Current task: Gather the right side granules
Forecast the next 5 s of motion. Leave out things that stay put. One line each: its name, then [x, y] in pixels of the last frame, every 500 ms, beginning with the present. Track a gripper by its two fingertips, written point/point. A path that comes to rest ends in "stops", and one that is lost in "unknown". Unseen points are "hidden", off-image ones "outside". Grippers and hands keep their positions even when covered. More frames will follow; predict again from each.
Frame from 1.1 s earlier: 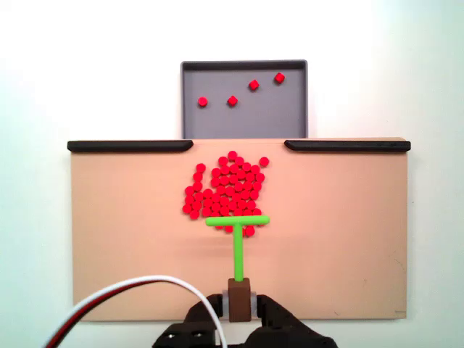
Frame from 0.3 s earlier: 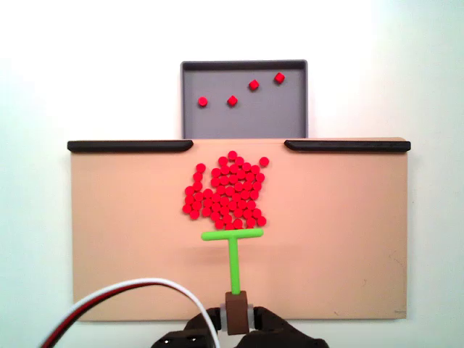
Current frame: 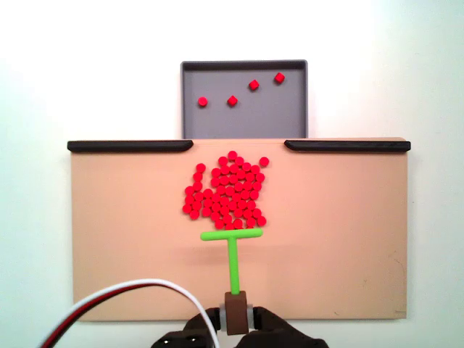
green T-shaped pusher with brown handle: [233, 281] [234, 281] [233, 281] [234, 281] [273, 282] [326, 310] [330, 297] [328, 278] [325, 261] [320, 253] [308, 246]
black robot gripper: [220, 312]/[253, 311] [220, 312]/[254, 311] [220, 312]/[253, 311] [220, 312]/[254, 311] [267, 320]/[300, 312] [342, 347]/[365, 321] [353, 325]/[366, 298] [351, 303]/[362, 276] [347, 285]/[358, 258] [341, 277]/[351, 250] [328, 271]/[339, 244]

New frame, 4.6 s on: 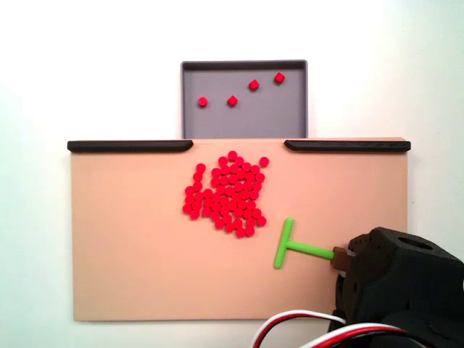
green T-shaped pusher with brown handle: [319, 252] [305, 245] [291, 237] [288, 237] [303, 248] [279, 262] [245, 293] [236, 306] [244, 307] [244, 306] [239, 306]
black robot gripper: [340, 276]/[350, 249] [324, 270]/[336, 242] [309, 263]/[321, 236] [306, 263]/[319, 236] [323, 272]/[334, 244] [291, 295]/[311, 273] [240, 325]/[269, 317] [222, 336]/[254, 336] [227, 335]/[259, 337] [227, 335]/[259, 337] [223, 335]/[256, 336]

